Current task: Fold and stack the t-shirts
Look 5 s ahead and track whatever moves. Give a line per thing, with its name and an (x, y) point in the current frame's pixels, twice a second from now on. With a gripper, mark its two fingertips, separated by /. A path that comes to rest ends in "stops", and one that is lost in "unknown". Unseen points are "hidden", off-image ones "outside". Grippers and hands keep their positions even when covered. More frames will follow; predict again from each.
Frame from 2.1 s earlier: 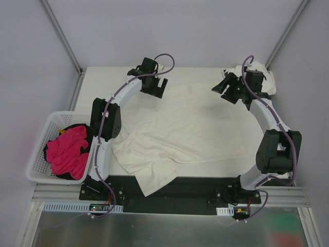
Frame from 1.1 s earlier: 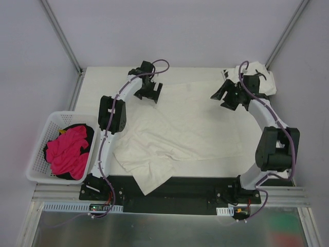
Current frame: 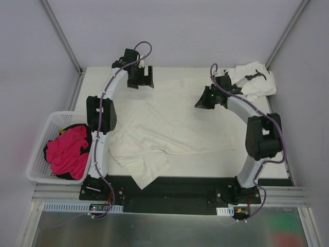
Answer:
plain cream t-shirt: (168, 121) (168, 121) (168, 121) (168, 121) (168, 121) (168, 121) (168, 121) (168, 121) (170, 119) (176, 115) (172, 117)
robot's right gripper: (196, 106)/(196, 106) (184, 112)/(184, 112) (183, 107)/(183, 107) (190, 98)/(190, 99) (199, 88)/(200, 89) (201, 89)/(205, 94) (184, 116)/(190, 120) (181, 120)/(187, 124) (187, 109)/(193, 114) (195, 102)/(200, 107) (179, 114)/(184, 120)

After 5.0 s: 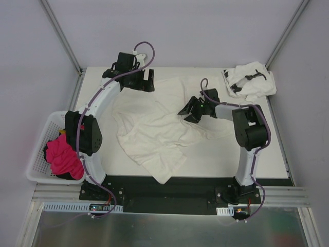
robot's left gripper: (139, 86)/(154, 89) (146, 87)/(162, 93) (143, 90)/(159, 95) (128, 96)/(144, 93) (127, 96)/(141, 89) (124, 98)/(137, 90) (123, 95)/(136, 85) (118, 93)/(130, 84) (115, 90)/(128, 83) (133, 90)/(146, 92) (131, 106)/(143, 110)
robot's right gripper: (179, 114)/(184, 120) (192, 115)/(197, 122) (198, 108)/(205, 114) (212, 89)/(219, 95) (216, 91)/(224, 97) (217, 89)/(225, 96) (218, 86)/(226, 93) (219, 86)/(227, 93) (221, 86)/(229, 93) (218, 83)/(226, 90) (220, 79)/(228, 86)

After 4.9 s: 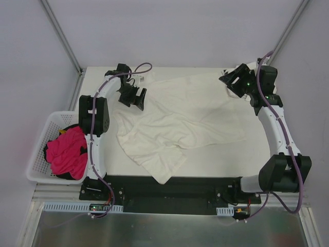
plain cream t-shirt: (173, 117) (173, 117) (169, 116) (167, 114) (167, 114) (167, 114) (167, 114) (167, 114) (164, 113) stops
robot's left gripper: (131, 106)/(144, 109) (129, 109)/(141, 113) (124, 104)/(138, 107) (111, 100)/(126, 100) (115, 87)/(130, 87) (136, 100)/(149, 103) (134, 107)/(147, 109) (133, 105)/(146, 107) (124, 100)/(138, 101) (123, 97)/(137, 97) (137, 94)/(153, 98)
robot's right gripper: (221, 78)/(228, 86) (220, 78)/(227, 85) (224, 76)/(232, 84) (225, 81)/(232, 89) (217, 91)/(224, 98) (215, 90)/(222, 97) (215, 89)/(222, 97) (216, 89)/(223, 96) (217, 89)/(225, 96) (216, 95)/(224, 102) (213, 110)/(221, 116)

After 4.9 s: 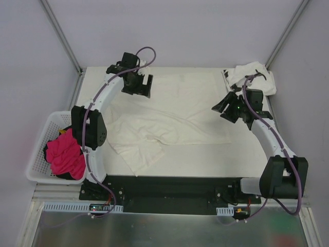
robot's left gripper: (133, 94)/(149, 97) (128, 132)/(145, 134) (128, 160)/(145, 168) (126, 169)/(143, 176) (128, 171)/(143, 178) (129, 170)/(141, 175) (130, 170)/(140, 175) (132, 172)/(136, 175) (132, 173)/(135, 174) (141, 163)/(141, 164) (139, 160)/(140, 160)
robot's right gripper: (213, 108)/(221, 115) (215, 119)/(225, 125) (218, 121)/(228, 126) (219, 121)/(227, 126) (220, 121)/(228, 125) (220, 121)/(227, 126) (220, 121)/(226, 125) (220, 122)/(225, 125) (219, 122)/(225, 125) stops

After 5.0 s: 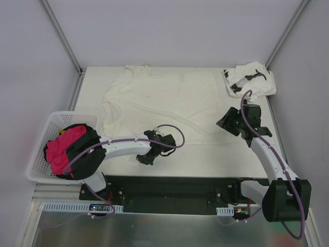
robot's left gripper: (139, 160)/(140, 160) (140, 154)/(141, 154) (138, 148)/(139, 148) (137, 146)/(137, 146) (135, 145)/(136, 145) (134, 144)/(135, 144) (133, 143)/(134, 143) (132, 141)/(132, 141) (125, 127)/(126, 127) (118, 121)/(118, 121) (114, 118)/(115, 118)
robot's right gripper: (217, 123)/(225, 127) (218, 125)/(227, 131) (223, 132)/(230, 137) (230, 136)/(238, 141) (227, 139)/(235, 144) (226, 137)/(232, 142) (226, 138)/(231, 142) (228, 140)/(228, 140) (229, 140)/(229, 140) (230, 134)/(230, 134) (230, 128)/(230, 129)

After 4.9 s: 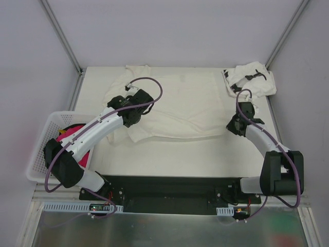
robot's left gripper: (115, 118)/(116, 118) (109, 109)/(109, 109) (109, 107)/(110, 108) (110, 107)/(110, 107) (110, 106)/(111, 106) (110, 105)/(111, 105) (110, 105)/(110, 105) (110, 104)/(110, 105) (109, 104)/(110, 105) (110, 105)/(110, 105) (109, 102)/(110, 102)
robot's right gripper: (230, 129)/(230, 129) (229, 125)/(229, 125) (228, 120)/(228, 120) (226, 113)/(227, 113) (225, 108)/(225, 108) (225, 107)/(225, 107) (225, 107)/(225, 107) (225, 106)/(225, 106) (224, 105)/(224, 105) (223, 104)/(224, 104) (221, 103)/(221, 103)

